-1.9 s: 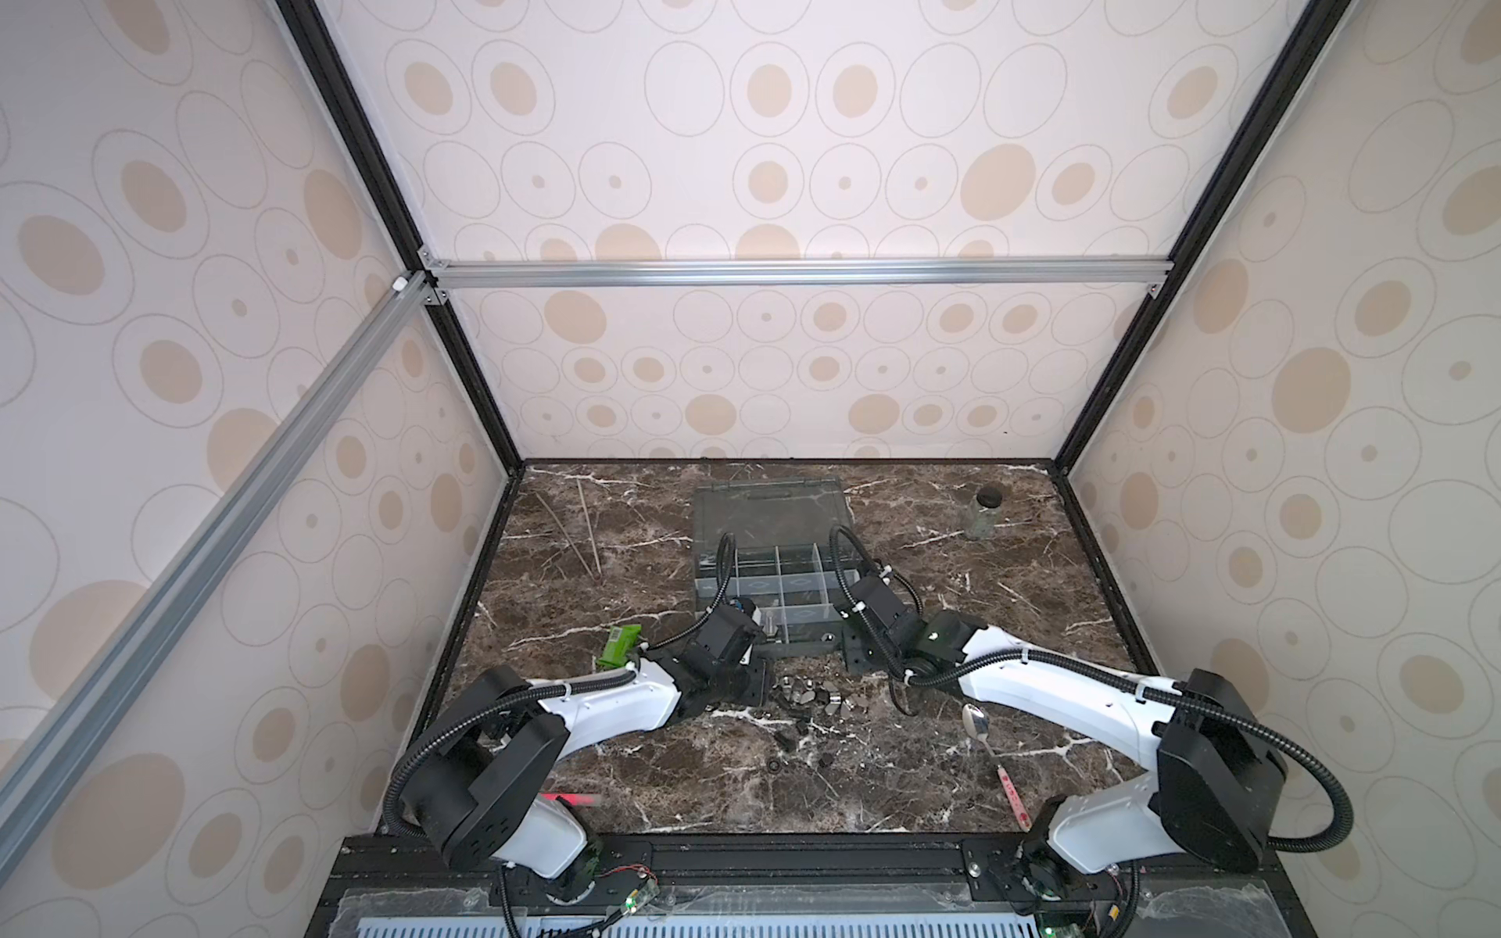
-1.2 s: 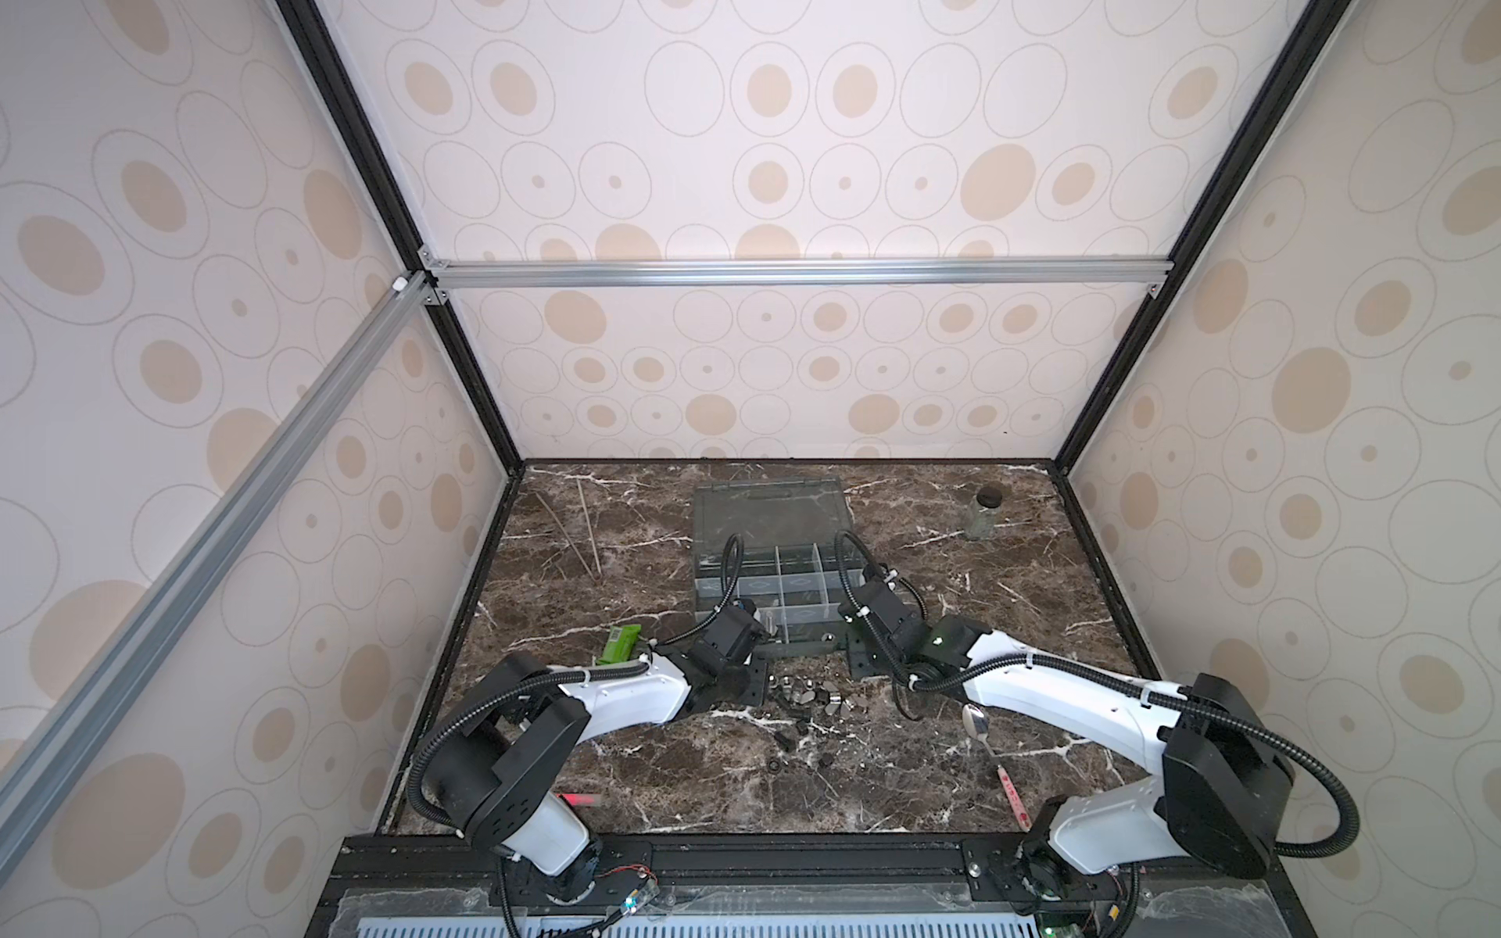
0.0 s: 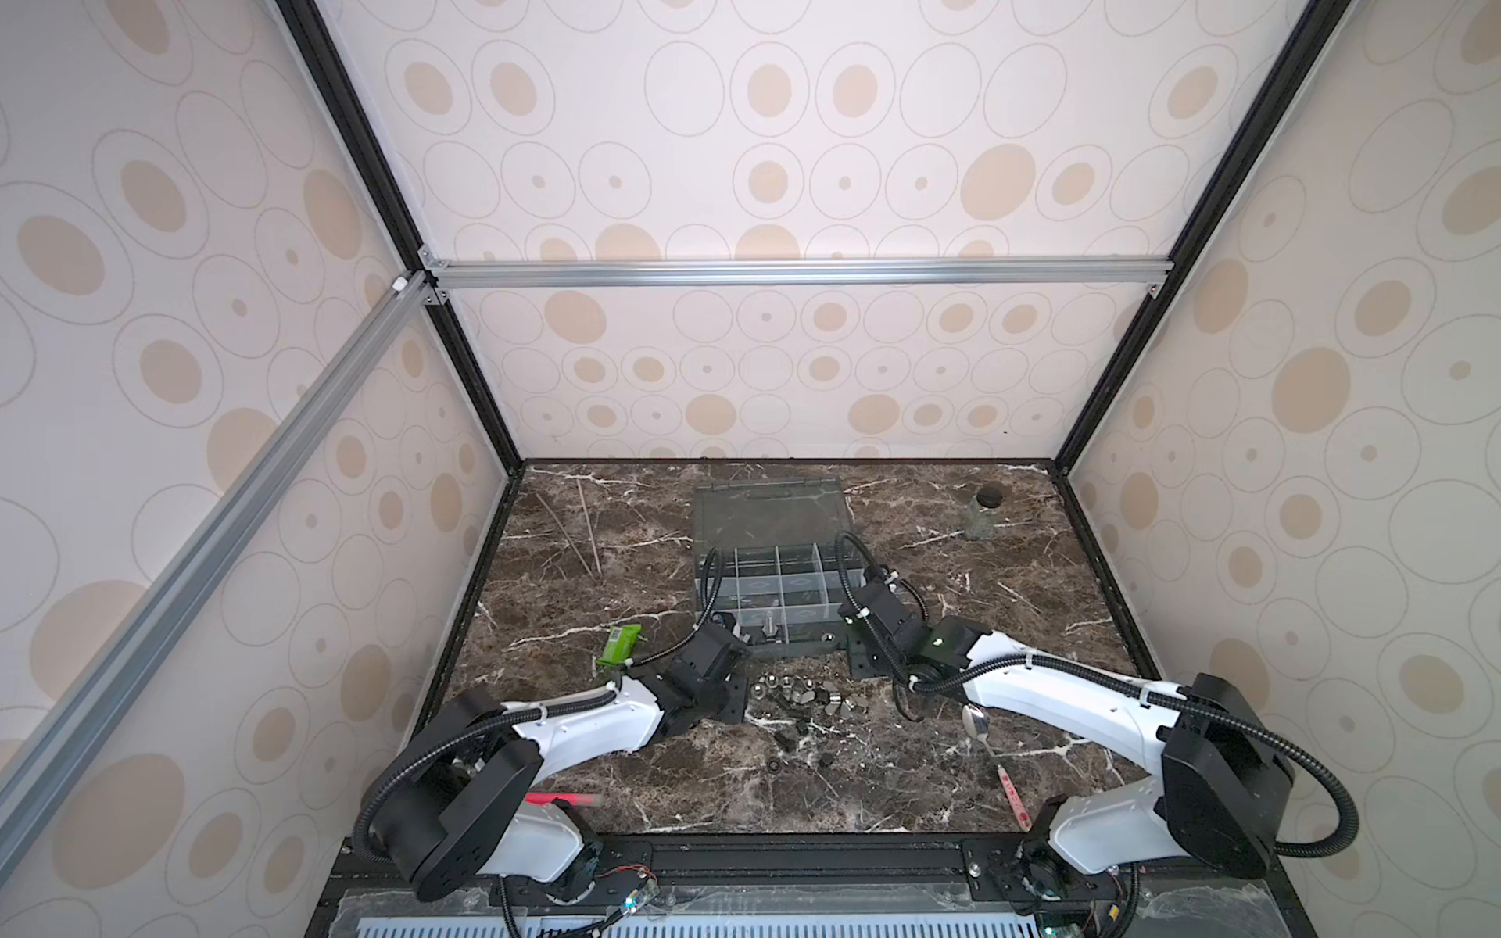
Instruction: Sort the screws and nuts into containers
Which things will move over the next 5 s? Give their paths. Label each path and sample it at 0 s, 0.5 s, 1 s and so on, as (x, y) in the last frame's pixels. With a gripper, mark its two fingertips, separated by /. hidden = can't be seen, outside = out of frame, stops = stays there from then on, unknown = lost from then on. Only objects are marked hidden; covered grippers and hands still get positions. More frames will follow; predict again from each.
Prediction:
left gripper: (739, 718)/(746, 708) (737, 718)/(743, 710) (736, 718)/(741, 711) (734, 718)/(739, 713) (788, 638)/(793, 633) (814, 650)/(818, 645) (814, 652)/(823, 643) (801, 650)/(810, 641) (765, 670)/(776, 663) (727, 696)/(739, 689) (696, 711)/(707, 704)
right gripper: (851, 671)/(863, 678) (855, 672)/(867, 679) (859, 674)/(871, 681) (863, 675)/(875, 682) (884, 678)/(896, 685) (889, 680)/(901, 687) (886, 678)/(898, 685) (888, 676)/(900, 683) (879, 668)/(890, 676) (861, 668)/(873, 675) (813, 678)/(825, 685)

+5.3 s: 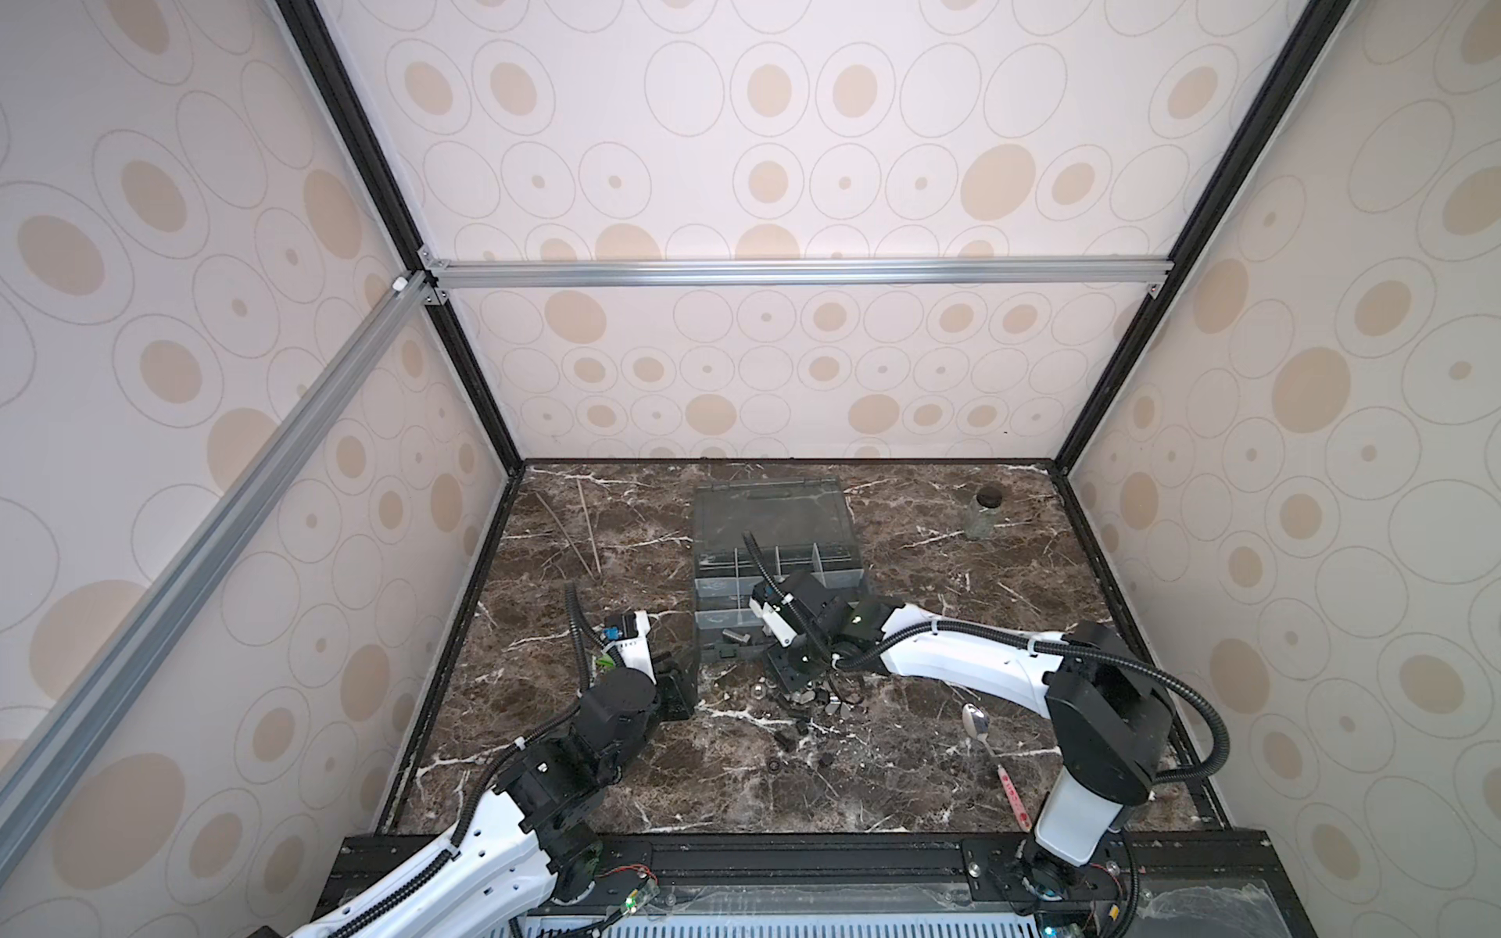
right gripper: (781, 685)/(793, 692) (766, 689)/(778, 696) (754, 694)/(766, 701) (753, 701)/(765, 708) (754, 706)/(766, 713) (755, 709)/(765, 715) (755, 711)/(762, 715) (762, 697)/(769, 702) (779, 663)/(786, 668) (819, 650)/(826, 654) (845, 650)/(852, 654)

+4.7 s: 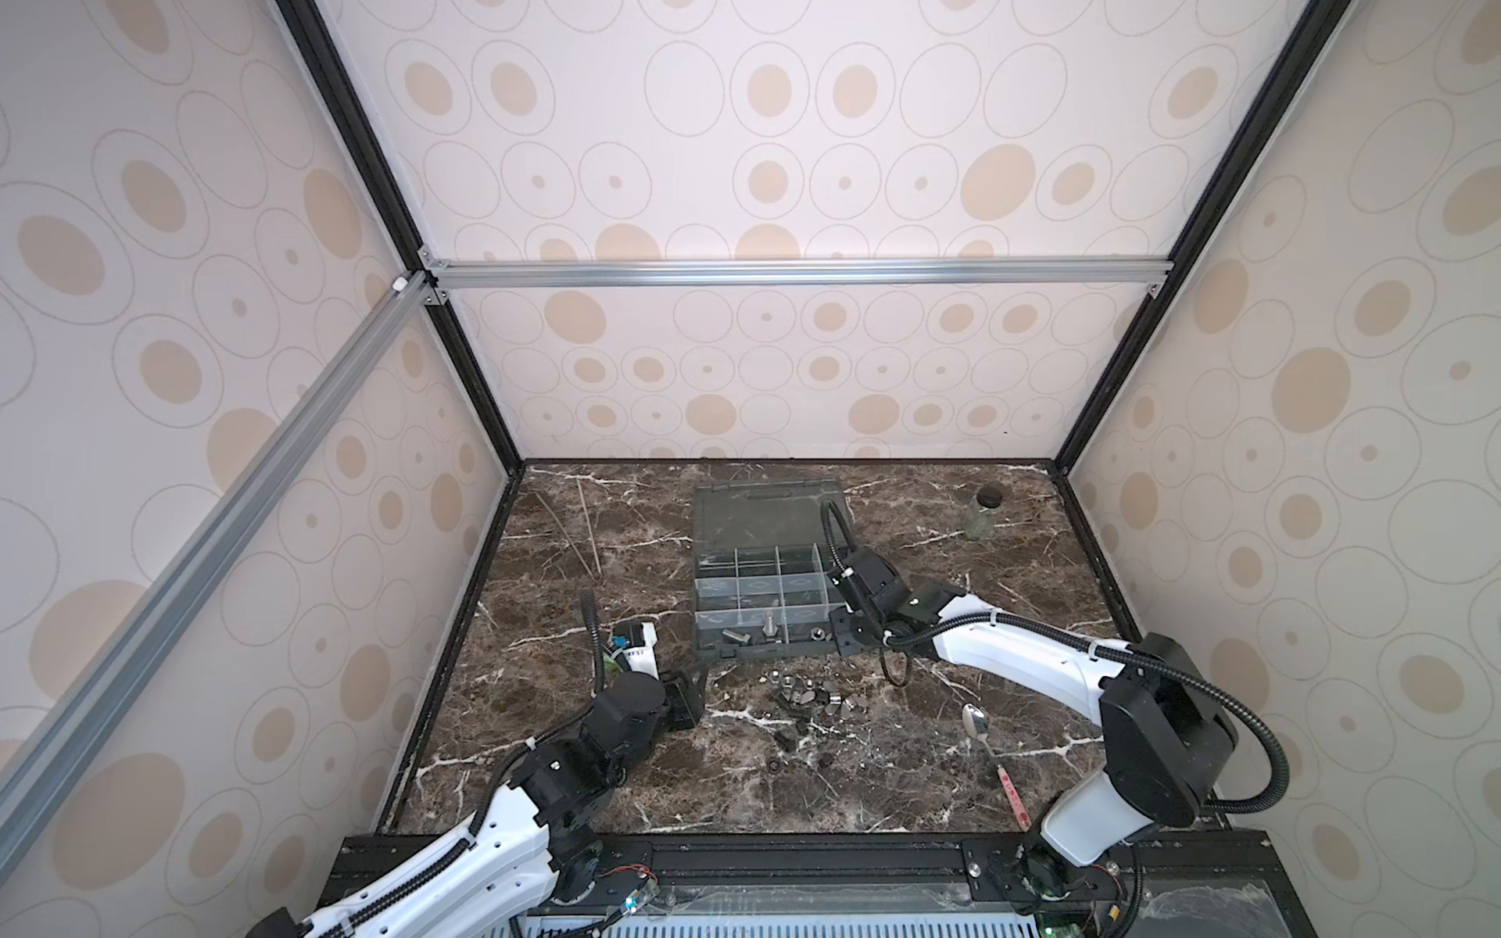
left gripper: (687, 727)/(699, 720) (704, 725)/(715, 718) (711, 725)/(722, 718) (711, 725)/(722, 718) (712, 725)/(723, 718) (718, 723)/(730, 716) (733, 717)/(745, 710) (753, 712)/(765, 705) (773, 708)/(785, 701) (782, 706)/(794, 699) (785, 703)/(797, 696)
right gripper: (842, 650)/(849, 654) (847, 650)/(854, 654) (840, 647)/(847, 652) (833, 644)/(841, 650) (834, 643)/(846, 650) (842, 645)/(853, 652) (851, 648)/(862, 655) (859, 653)/(870, 660) (867, 657)/(879, 664) stops

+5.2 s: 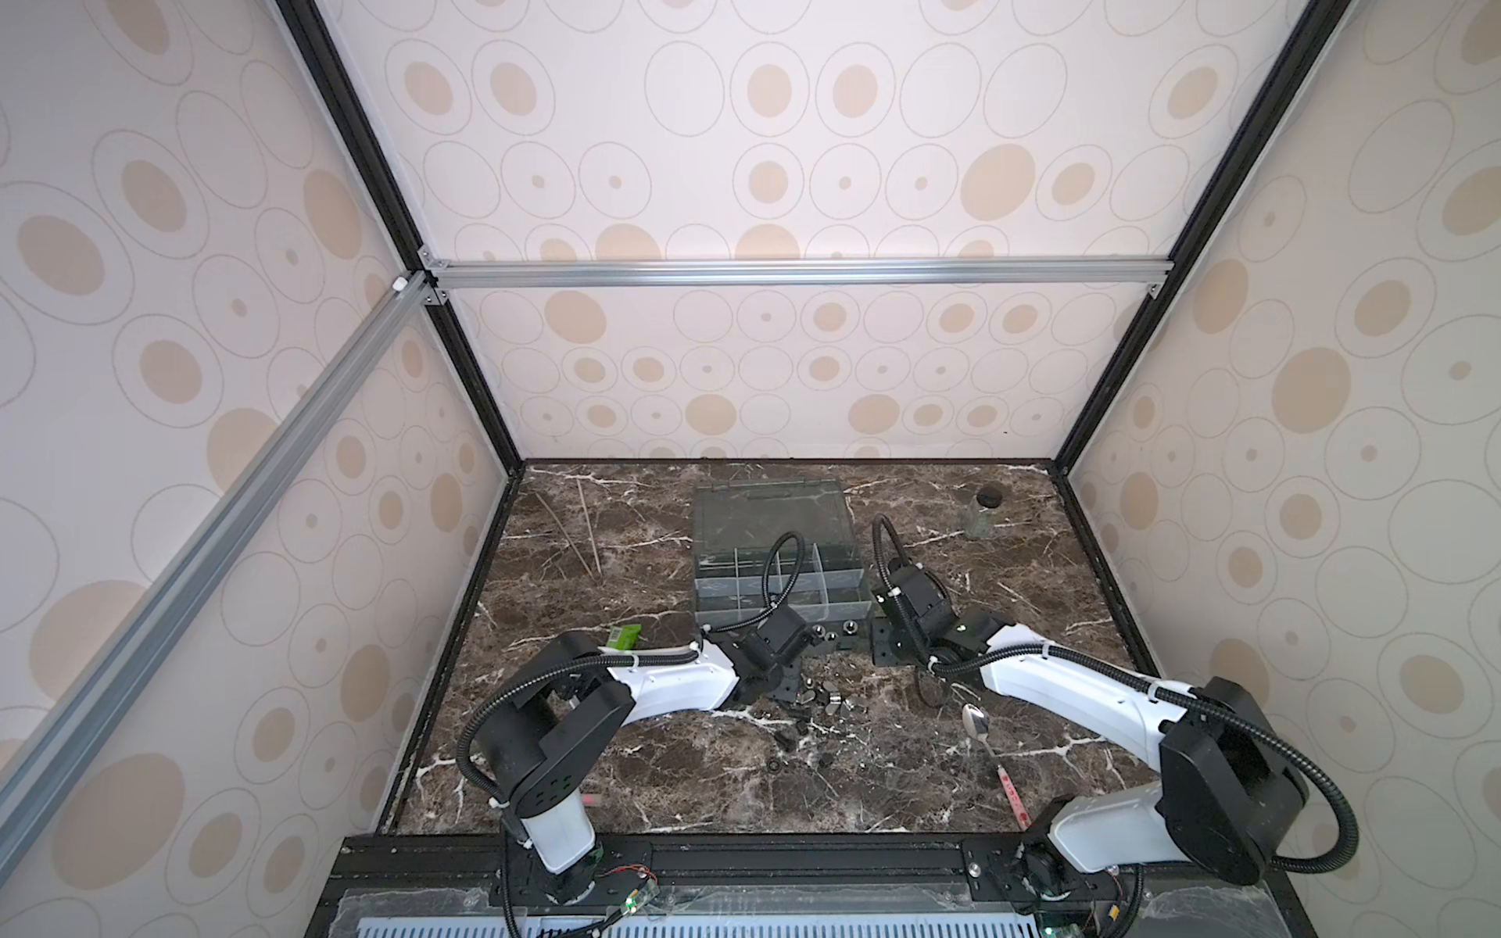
left gripper: (786, 701)/(797, 694) (774, 715)/(786, 708) (758, 718)/(770, 711) (758, 718)/(769, 711) (759, 719)/(770, 712) (757, 721)/(766, 715) (756, 721)/(763, 717) (791, 677)/(798, 673) (831, 646)/(839, 640) (836, 648)/(847, 641) (811, 646)/(823, 639)

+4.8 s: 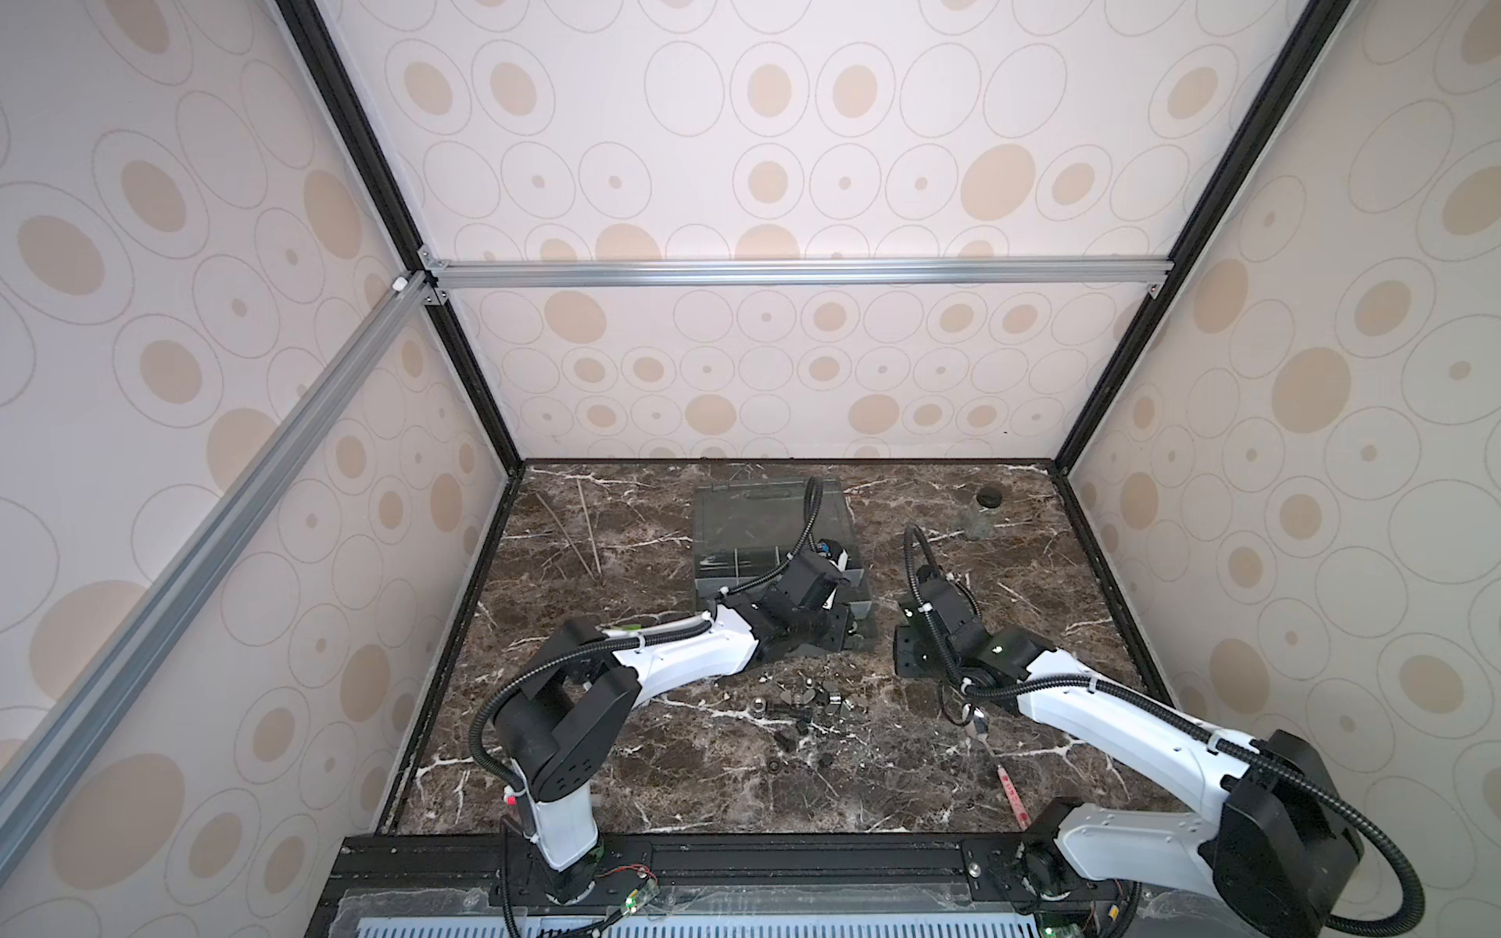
left gripper: (833, 647)/(844, 640) (779, 644)/(791, 637) (728, 647)/(739, 640) (686, 661)/(697, 654) (675, 675)/(686, 668) (668, 686)/(680, 679) (668, 691)/(680, 684) (666, 689)/(678, 682) (664, 691)/(675, 684) (672, 696)/(683, 689) (681, 700)/(693, 693)
right gripper: (896, 671)/(908, 678) (871, 678)/(882, 685) (832, 693)/(844, 701) (773, 724)/(784, 731) (756, 735)/(768, 742) (757, 739)/(768, 746) (754, 733)/(765, 740) (749, 729)/(758, 735) (746, 720)/(753, 725) (768, 672)/(775, 677) (793, 637)/(800, 642)

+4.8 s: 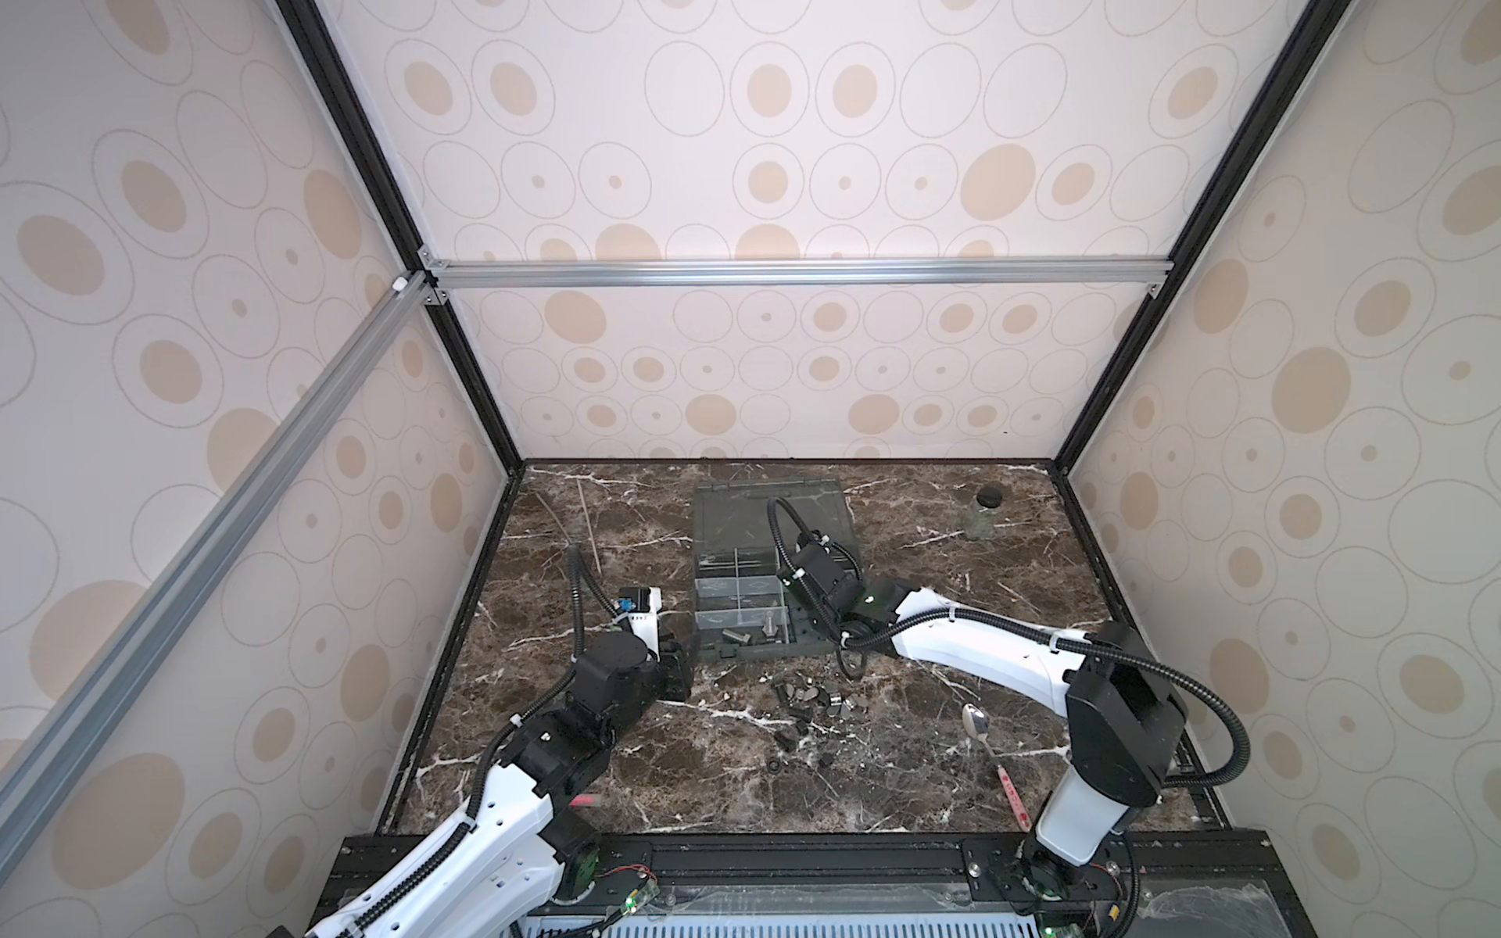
left gripper: (678, 699)/(690, 692) (687, 702)/(699, 695) (702, 705)/(714, 698) (732, 703)/(743, 696) (761, 702)/(773, 695) (768, 710)/(780, 703) stops
right gripper: (793, 638)/(800, 643) (793, 636)/(801, 641) (799, 636)/(811, 643) (831, 651)/(843, 658) (864, 665)/(875, 672) (871, 672)/(883, 679) stops

